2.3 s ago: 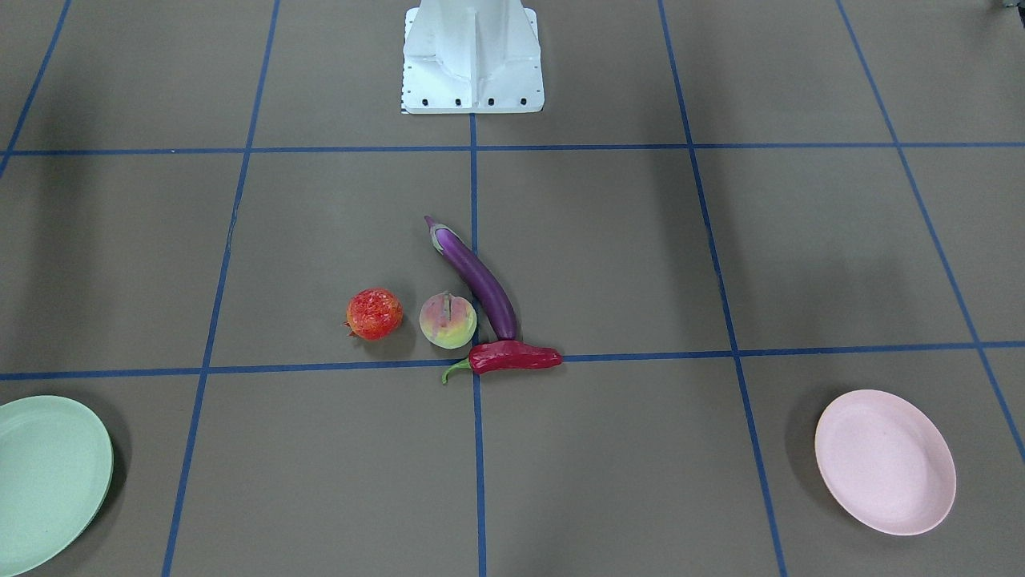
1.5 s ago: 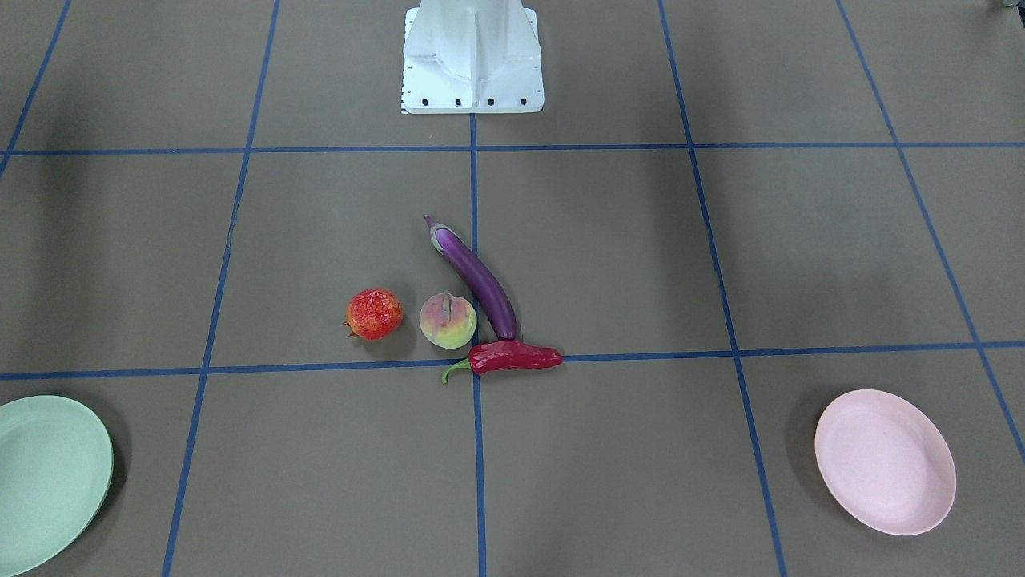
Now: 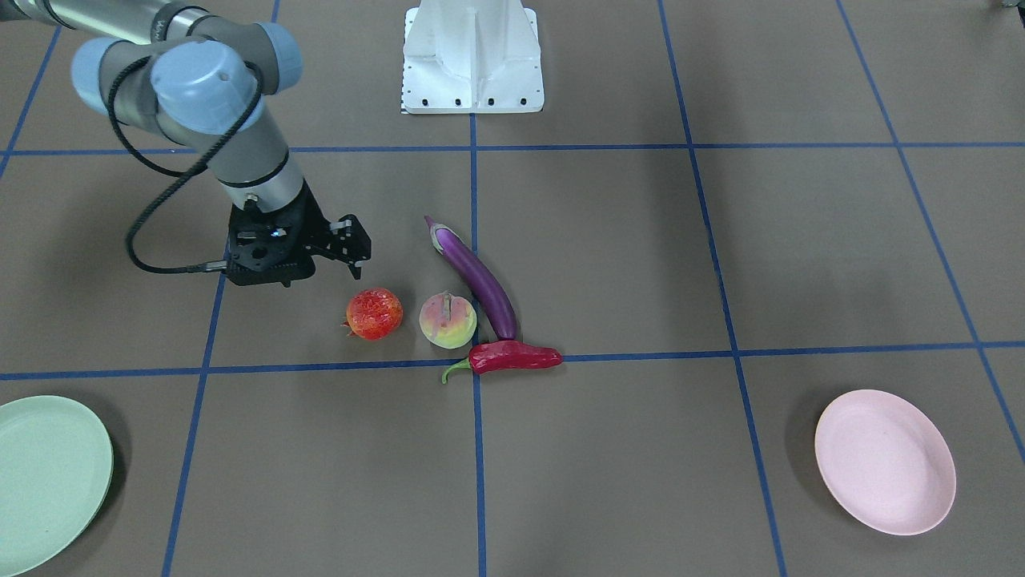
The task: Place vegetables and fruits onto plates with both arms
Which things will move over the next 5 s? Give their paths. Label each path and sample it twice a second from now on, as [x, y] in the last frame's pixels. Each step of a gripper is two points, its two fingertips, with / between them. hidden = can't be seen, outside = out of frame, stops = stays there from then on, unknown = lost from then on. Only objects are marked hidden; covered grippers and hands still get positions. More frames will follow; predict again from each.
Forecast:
red pomegranate: [373, 314] [373, 314] [373, 314] [373, 316] [371, 323] [287, 364] [159, 422] [68, 457] [61, 459] stops
robot's right gripper: [354, 276]/[290, 284] [401, 305]/[338, 310] [406, 311]/[344, 315] [405, 315]/[345, 318] [402, 321]/[351, 324] [349, 356]/[290, 363] [187, 423]/[122, 442] [90, 448]/[28, 471] [94, 448]/[20, 472] [246, 422]/[179, 433] [407, 369]/[345, 369]

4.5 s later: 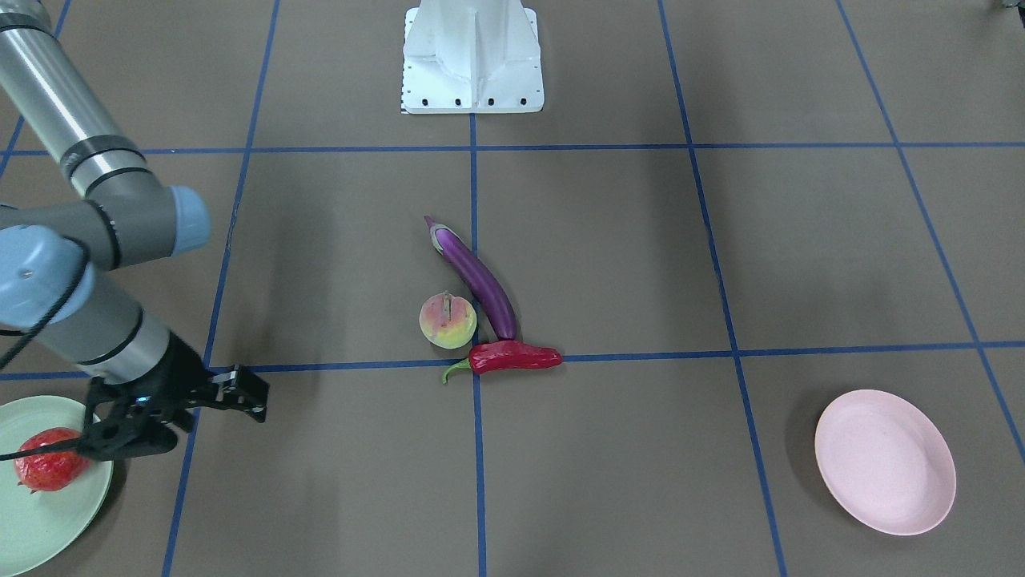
yellow-pink peach: [448, 321] [448, 321] [448, 321] [448, 321] [448, 322] [448, 322] [304, 371] [155, 421] [7, 471] stops
robot's right gripper: [256, 420]/[190, 430] [413, 367]/[350, 367] [478, 330]/[418, 327] [474, 323]/[415, 319] [474, 320]/[416, 317] [474, 321]/[424, 319] [421, 361]/[366, 364] [241, 422]/[177, 437] outside outside outside

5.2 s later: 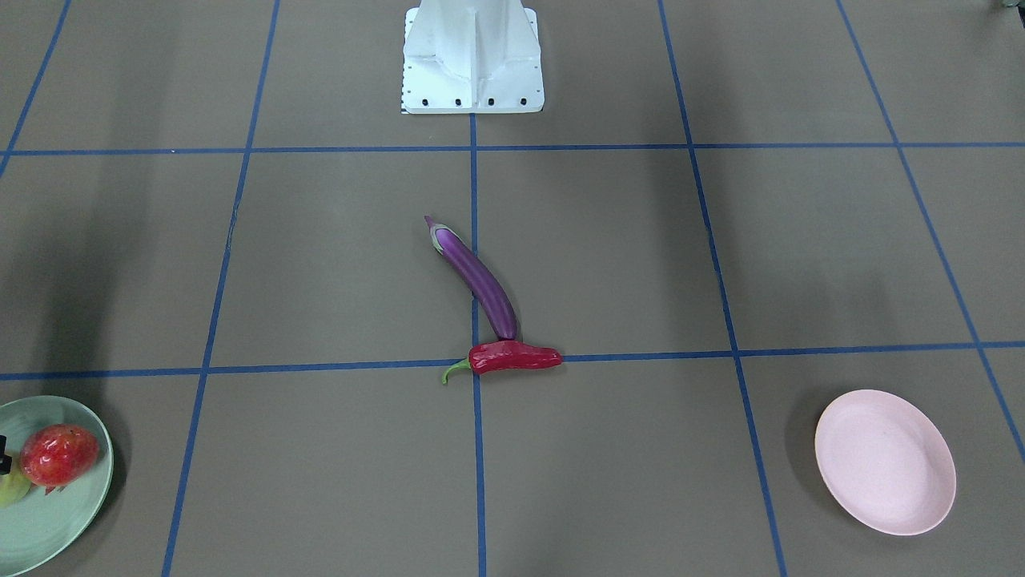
purple eggplant: [477, 279] [477, 279] [477, 279] [477, 279] [477, 279] [477, 279] [477, 279] [477, 279] [477, 279] [477, 279] [502, 289]
robot's left gripper: outside outside outside outside [1016, 214]/[950, 206] [820, 242]/[760, 239] [635, 249]/[578, 248] [542, 280]/[486, 290] [521, 290]/[466, 304] [521, 293]/[470, 307] [503, 300]/[479, 306]
robot's right gripper: [3, 469]/outside outside outside outside stops

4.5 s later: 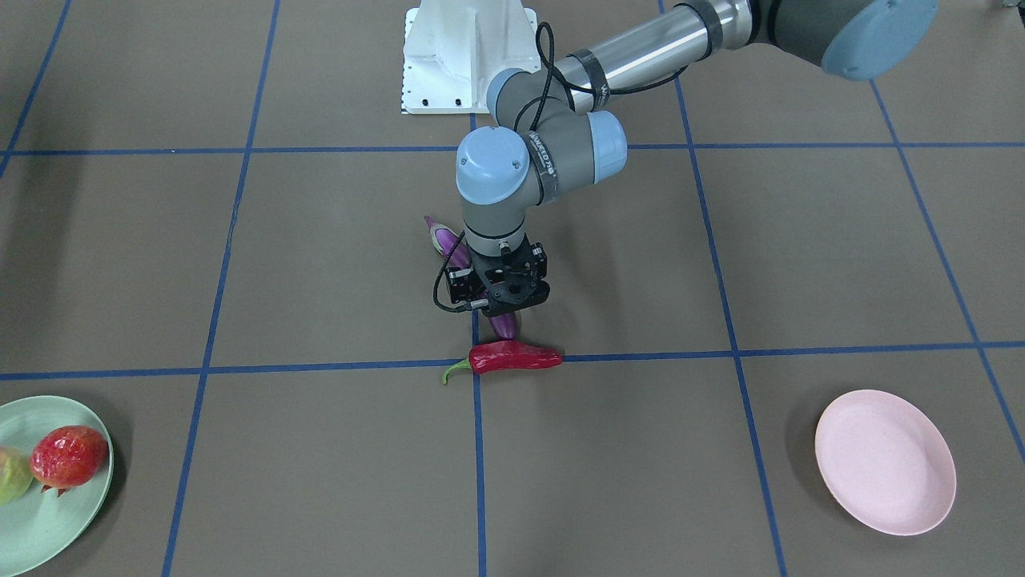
purple eggplant: [477, 279] [503, 289] [529, 300] [555, 311] [714, 382] [845, 439] [904, 458] [914, 459] stops
robot's left gripper: [520, 293]/[470, 307] [502, 300]/[479, 306] [504, 297]/[478, 302] [580, 334]/[552, 338] [736, 421]/[708, 419] [881, 486]/[850, 479] [938, 499]/[903, 492] [930, 490]/[853, 482] [780, 435]/[711, 434] [620, 364]/[562, 381] [553, 324]/[512, 362]

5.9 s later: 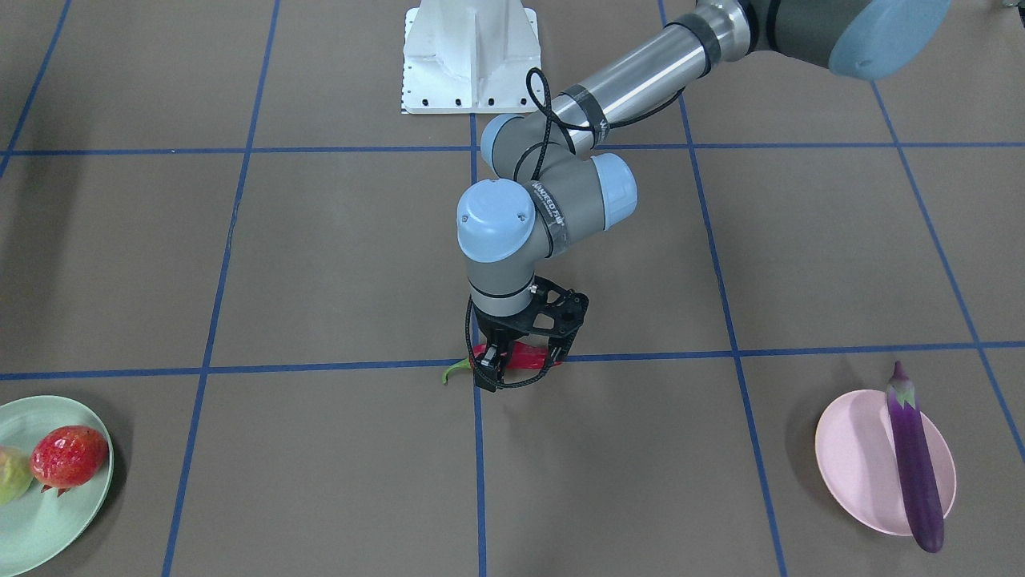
purple eggplant: [915, 460] [915, 460] [915, 460] [915, 460] [915, 460] [915, 460] [922, 459] [935, 457] [948, 455] stops
red chili pepper: [508, 357] [506, 361] [504, 365] [536, 371] [641, 383] [746, 395] [817, 409] [867, 425] [917, 440] [905, 444] [890, 447]
pink plate: [884, 462] [884, 462] [884, 462] [884, 462] [884, 462] [884, 462] [892, 462] [906, 464] [919, 465] stops
robot's left gripper: [520, 337]/[496, 386] [520, 338]/[497, 384] [511, 352]/[498, 375] [520, 368]/[507, 383] [591, 381]/[571, 387] [737, 396]/[717, 392] [851, 428]/[830, 421] [885, 450]/[862, 443] [933, 448]/[909, 443] [951, 448]/[881, 435] outside/[962, 370]

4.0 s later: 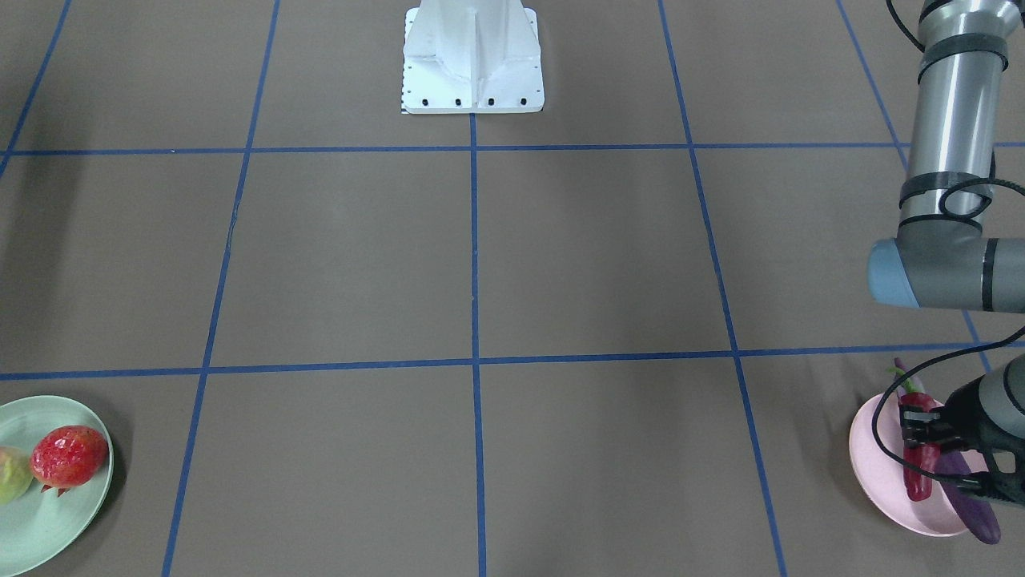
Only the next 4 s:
red chili pepper: [919, 441] [904, 444] [889, 447] [879, 449] stops
robot's left gripper: [933, 448]/[909, 443] [953, 447]/[882, 435] outside/[965, 364] outside outside outside outside outside outside

